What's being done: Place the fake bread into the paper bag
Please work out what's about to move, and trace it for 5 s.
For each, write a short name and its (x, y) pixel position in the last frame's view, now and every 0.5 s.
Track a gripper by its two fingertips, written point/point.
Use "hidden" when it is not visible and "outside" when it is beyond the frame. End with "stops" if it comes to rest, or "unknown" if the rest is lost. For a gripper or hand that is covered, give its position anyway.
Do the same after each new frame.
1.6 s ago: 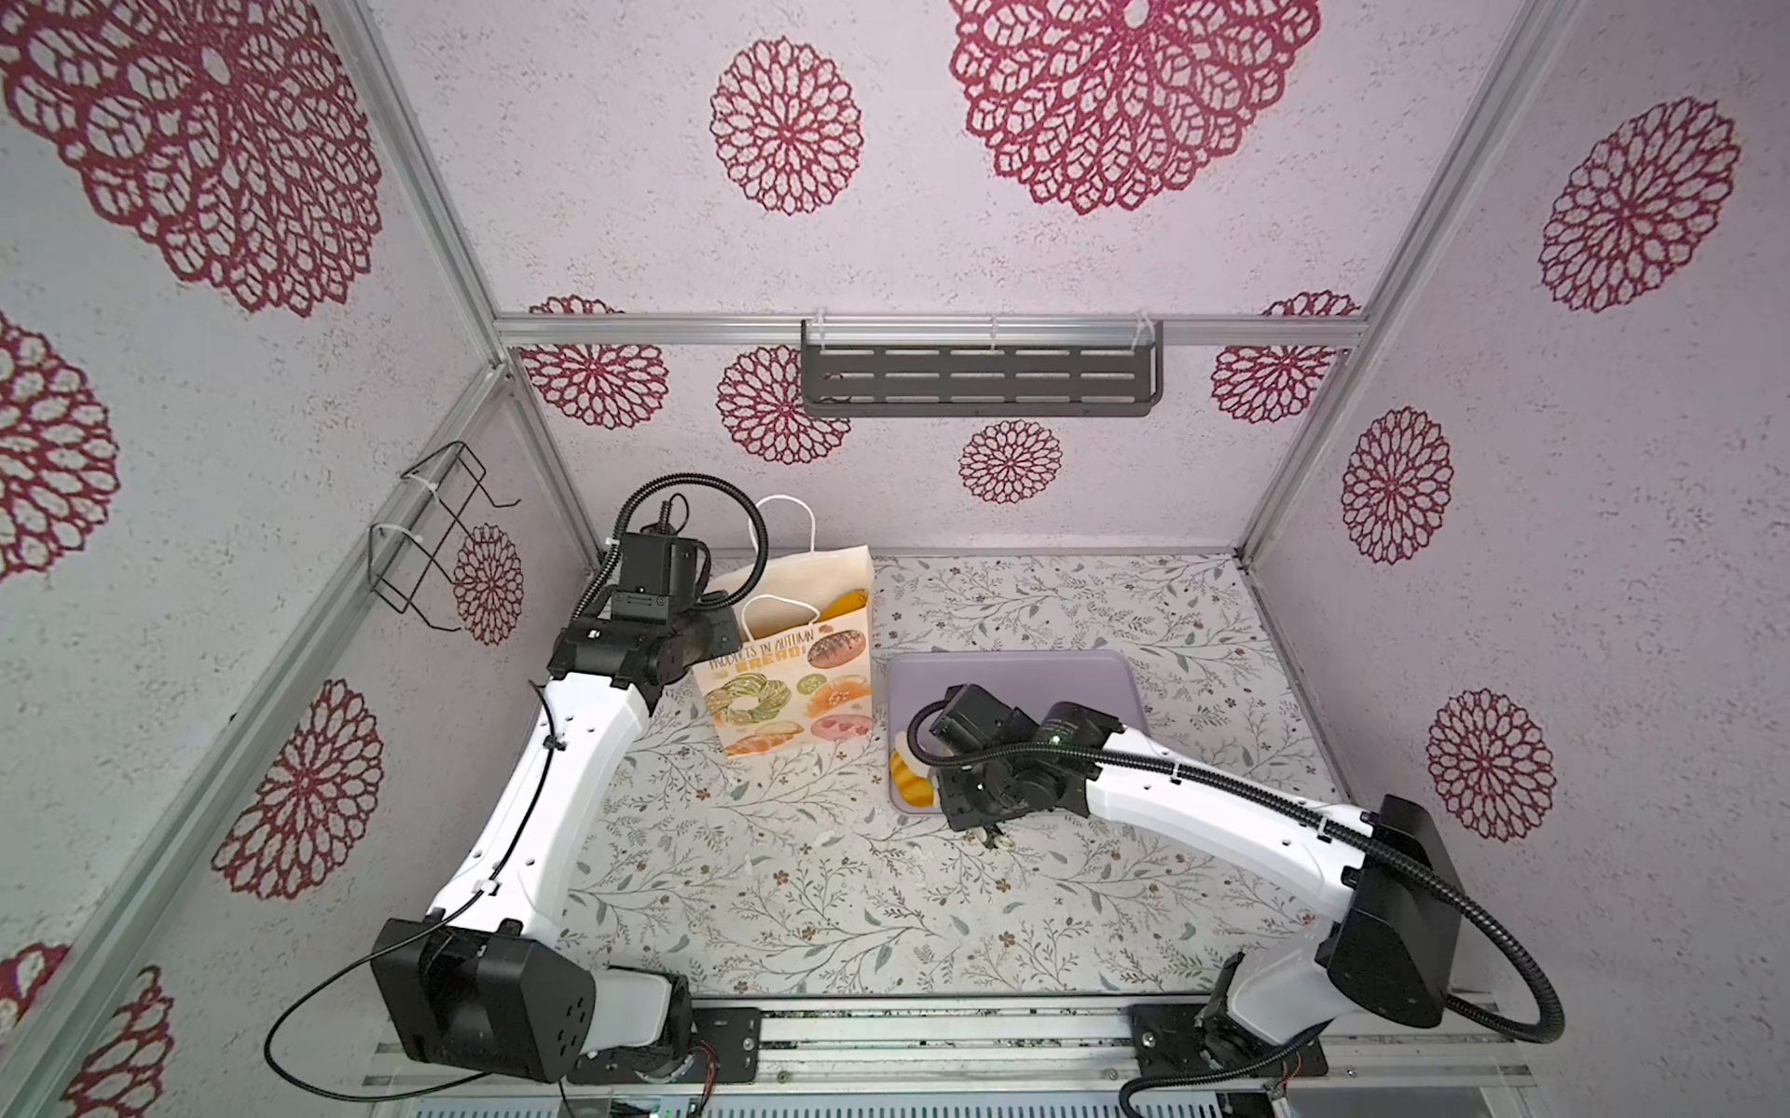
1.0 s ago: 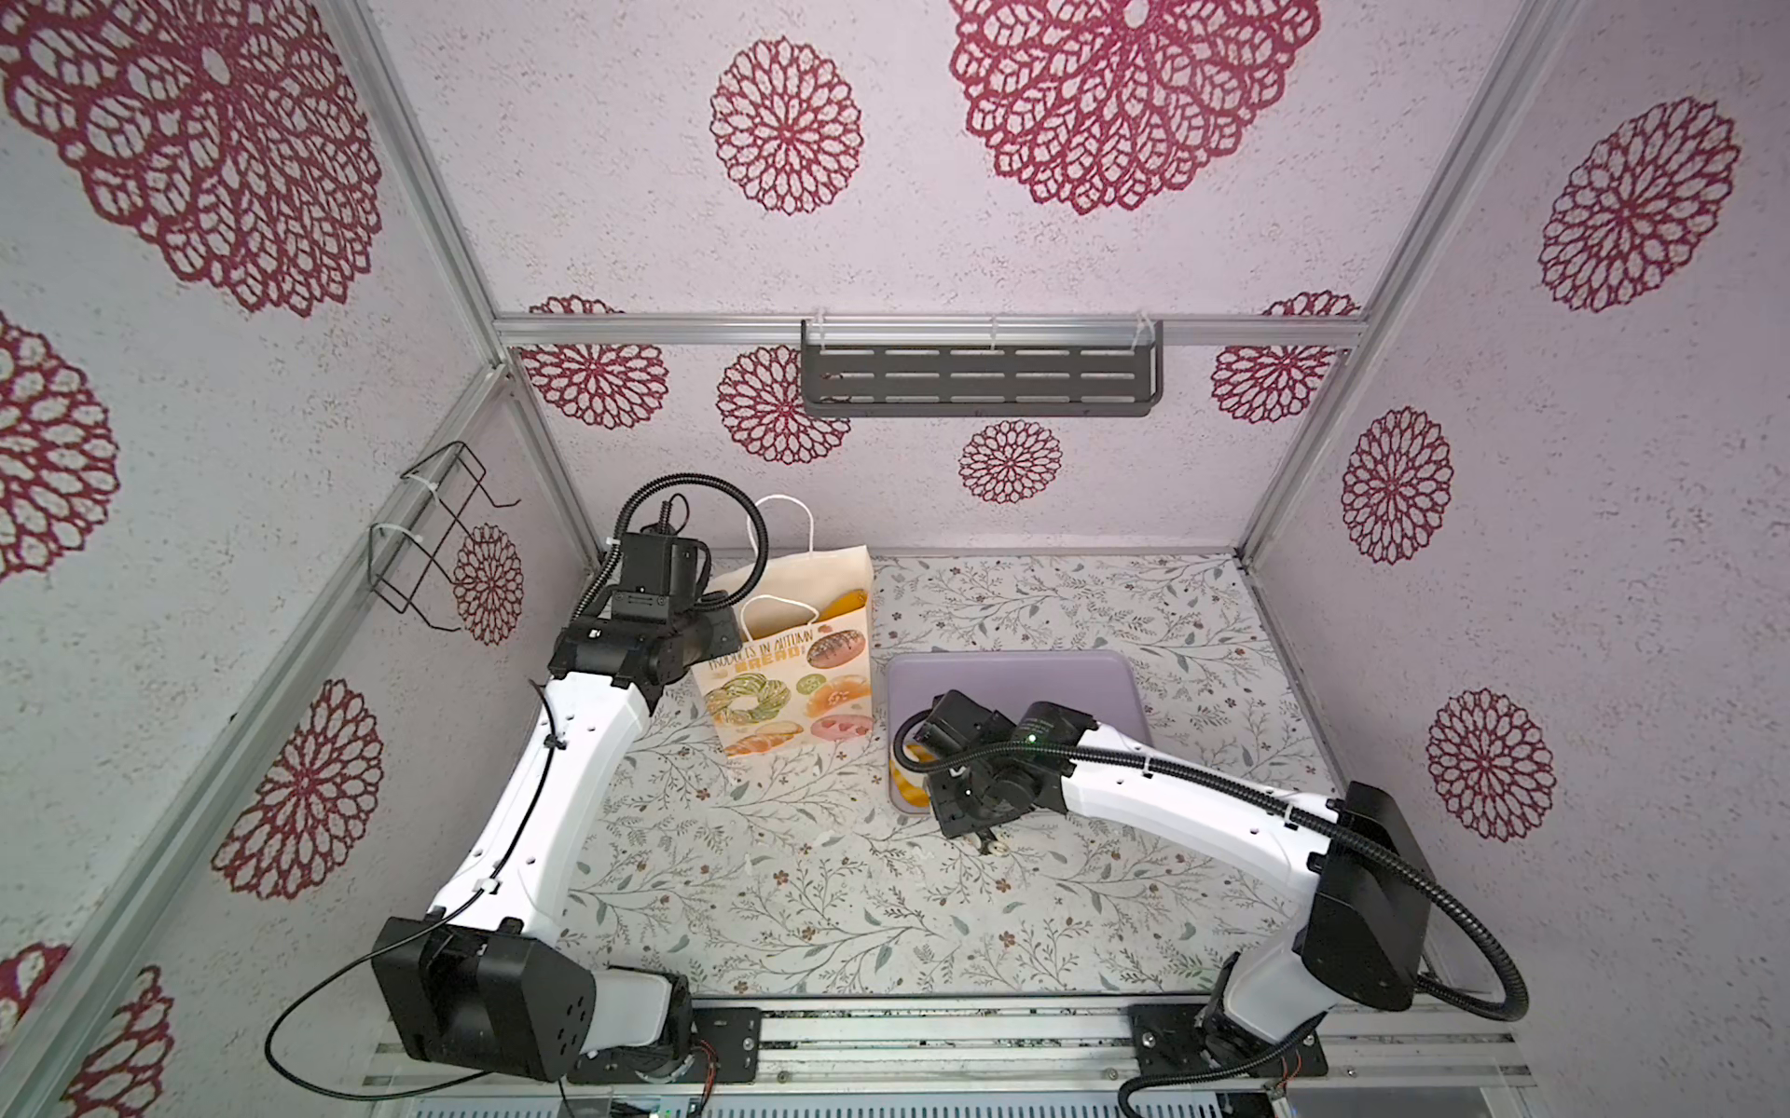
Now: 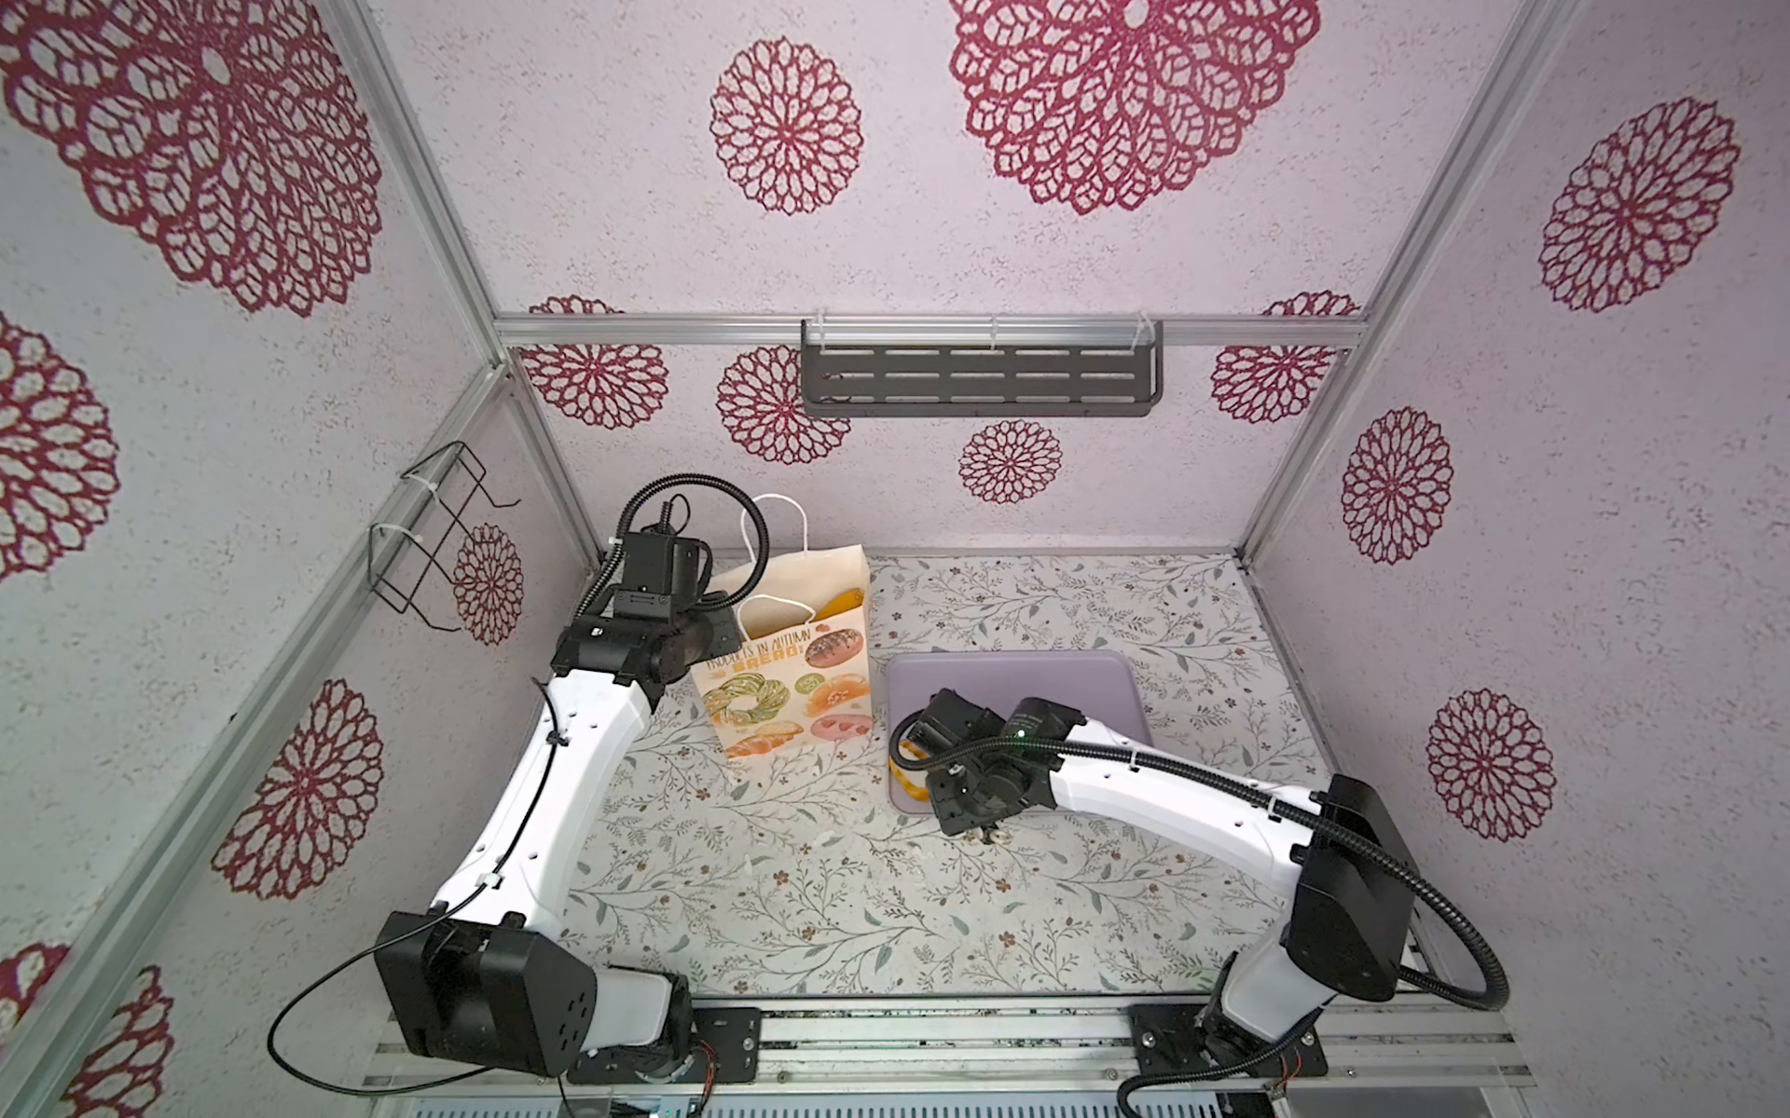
yellow fake bread: (912, 777) (912, 776) (912, 774) (914, 767) (915, 739) (919, 718) (929, 685) (927, 654) (919, 614) (903, 584) (868, 564)
cream-tipped tongs: (951, 794) (950, 792) (948, 791) (955, 793) (966, 777) (975, 765) (986, 743) (988, 722) (980, 689) (968, 666) (940, 647)
robot's right gripper: (937, 810)/(967, 802) (930, 807)/(959, 797) (939, 808)/(955, 802) (945, 810)/(961, 805) (955, 788)/(971, 785) (961, 780)/(977, 778) (973, 758)/(988, 758) (976, 738)/(990, 738) (971, 703)/(985, 702) (963, 683)/(977, 681) (930, 659)/(943, 656)

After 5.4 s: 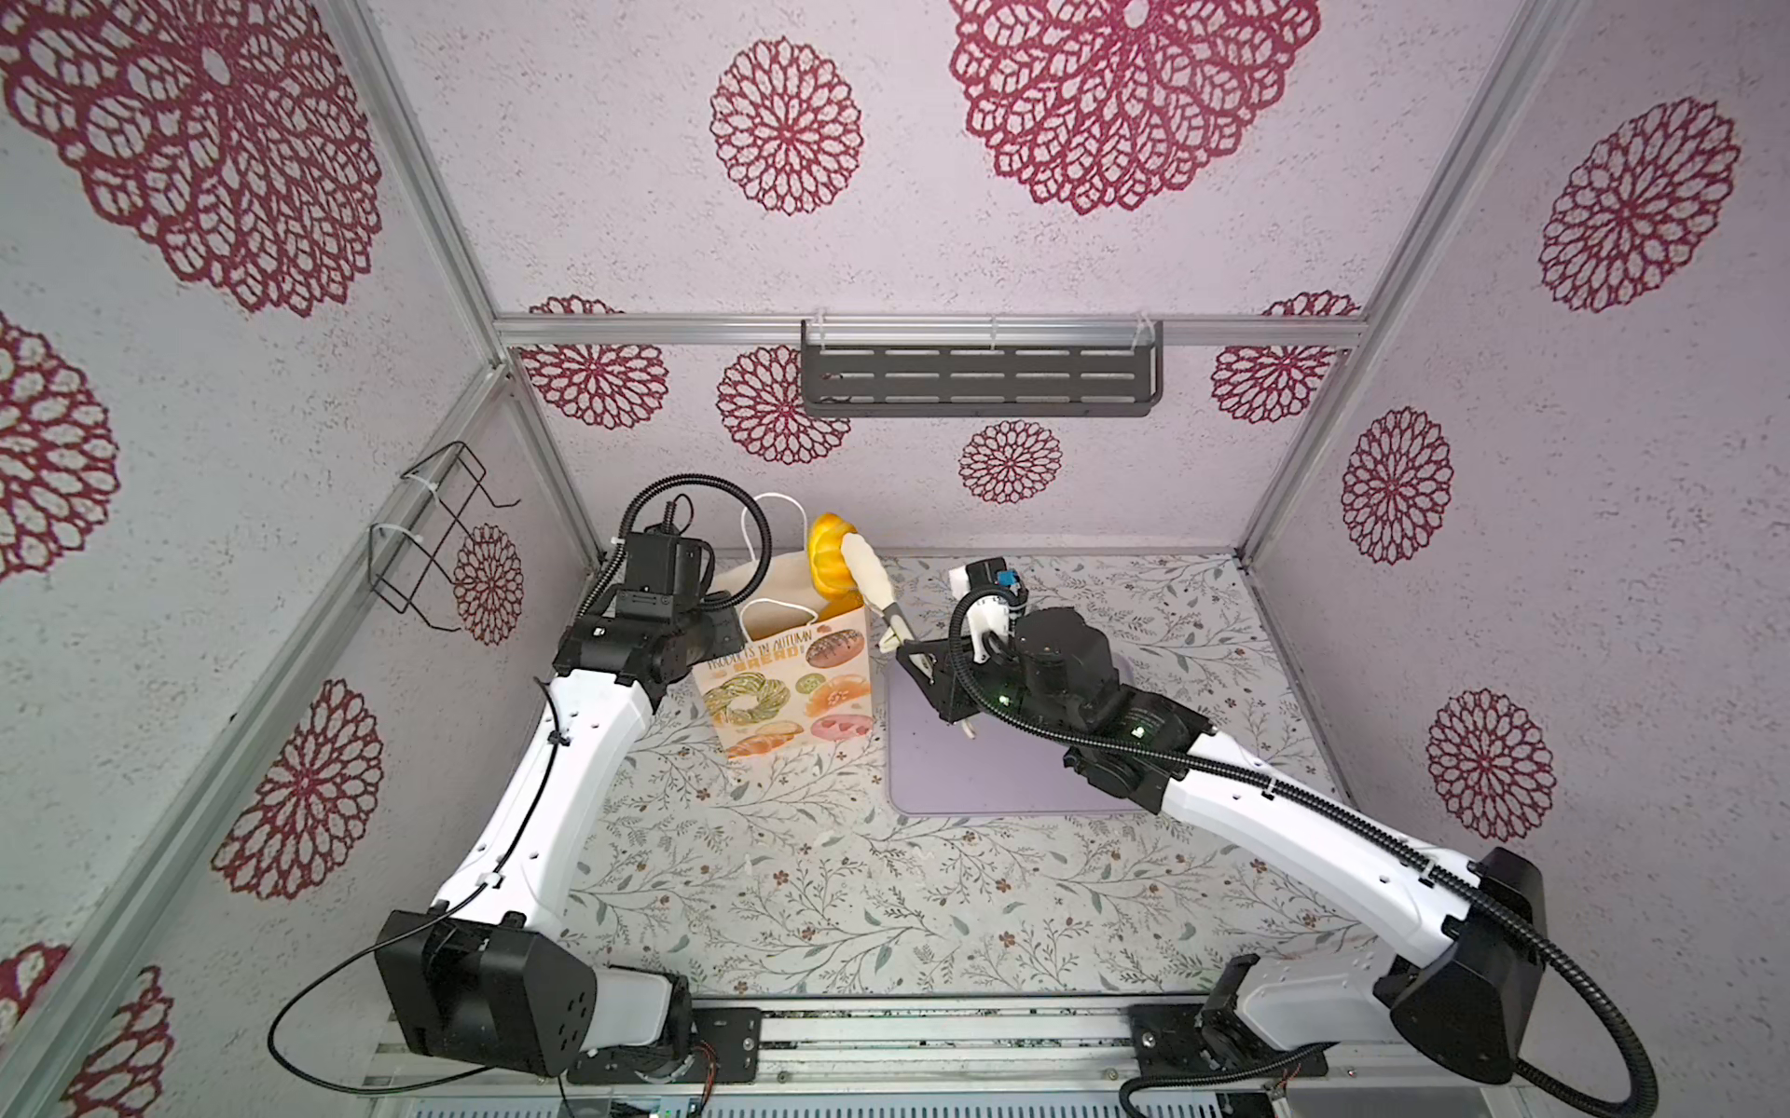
yellow fake bread: (831, 553) (808, 559) (797, 559) (787, 571) (778, 598) (775, 623) stops
cream-tipped tongs: (906, 634) (887, 634) (873, 634) (859, 641) (850, 645) (857, 635) (884, 626) (928, 632) (989, 636) (1054, 643) (1113, 646)
robot's left gripper: (714, 626)/(715, 625) (714, 626)/(715, 625) (715, 626)/(716, 625) (715, 626)/(716, 626) (715, 626)/(716, 625) (716, 626)/(717, 626) (716, 626)/(717, 626) (707, 626)/(721, 622) (681, 627)/(726, 613) (650, 639)/(723, 614) (613, 635)/(690, 601)
robot's right gripper: (901, 652)/(914, 648) (881, 651)/(893, 647) (868, 651)/(880, 647) (854, 662)/(866, 658) (844, 665)/(864, 659) (849, 657)/(869, 651) (875, 636)/(894, 630) (917, 653)/(938, 649) (981, 656)/(1003, 654) (1045, 664)/(1068, 664) (1101, 667)/(1127, 669)

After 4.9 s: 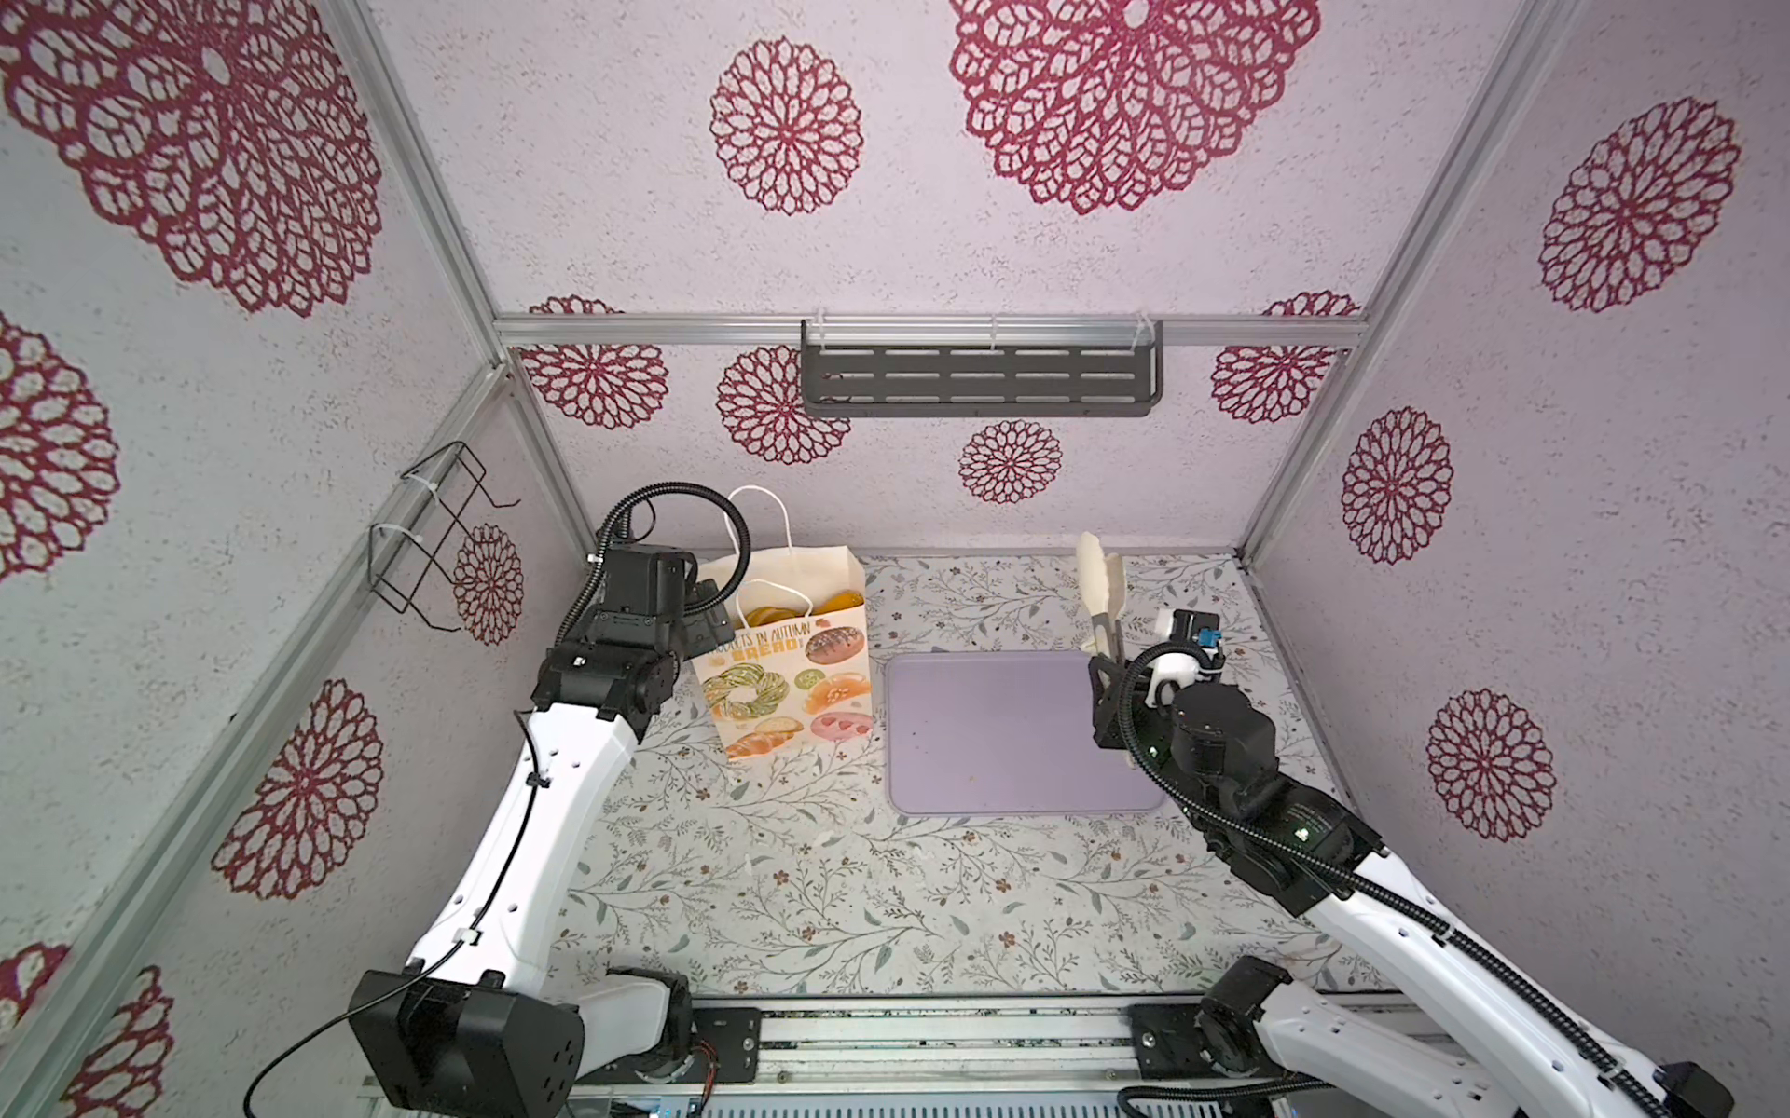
cream-tipped tongs: (1108, 643) (1133, 660) (1159, 677) (1186, 702) stops
robot's left gripper: (628, 634)/(704, 603) (555, 693)/(630, 646) (561, 755)/(629, 704) (560, 764)/(625, 711) (547, 760)/(610, 705) (548, 759)/(609, 703) (548, 763)/(609, 706) (545, 764)/(605, 706) (549, 772)/(610, 714) (557, 760)/(621, 710) (573, 736)/(639, 698)
robot's right gripper: (1092, 664)/(1117, 666) (1144, 667)/(1175, 671) (1159, 690)/(1190, 693) (1181, 701)/(1209, 703) (1198, 718)/(1222, 721) (1181, 738)/(1204, 741) (1174, 721)/(1214, 726) (1171, 717)/(1231, 728) (1177, 707)/(1247, 723) (1184, 719)/(1253, 742) (1195, 716)/(1263, 743)

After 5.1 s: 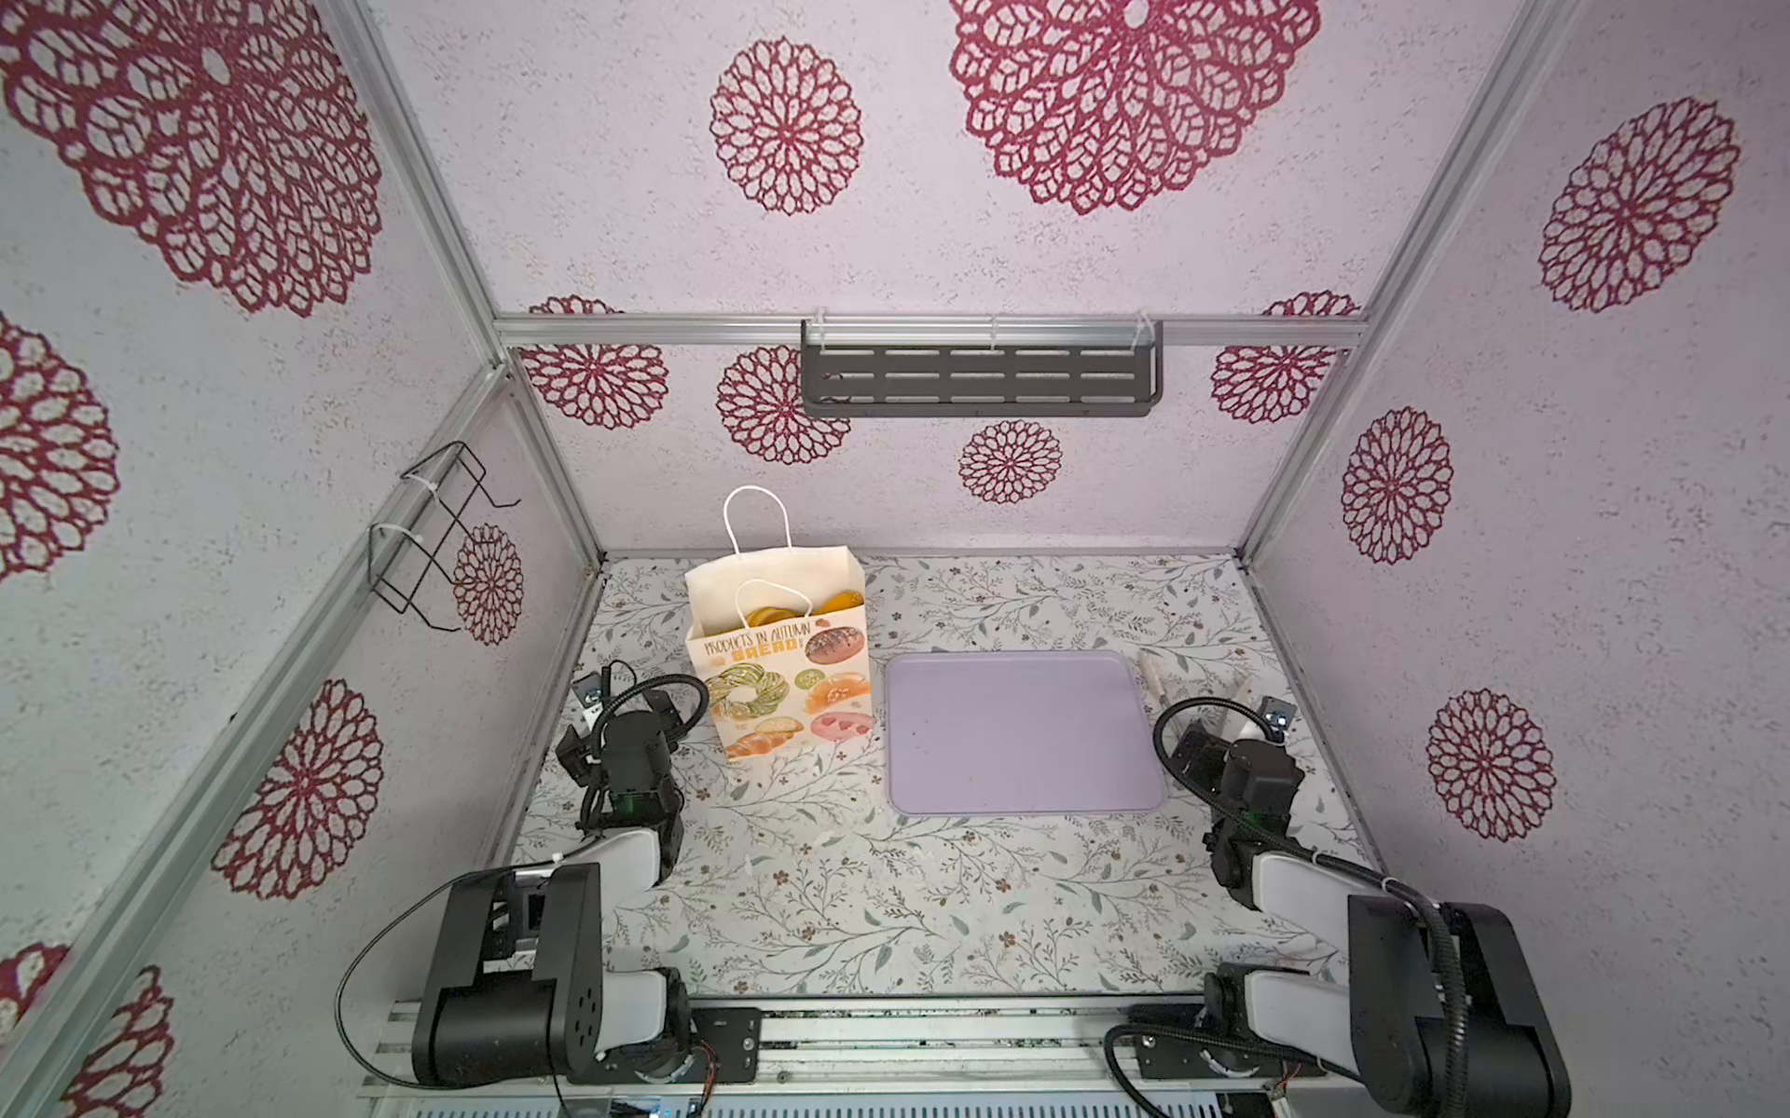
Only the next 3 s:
robot's right gripper: (1196, 720)/(1264, 748) (1204, 706)/(1272, 736) (1205, 711)/(1274, 739) (1172, 701)/(1241, 715) (1162, 698)/(1230, 709) stops

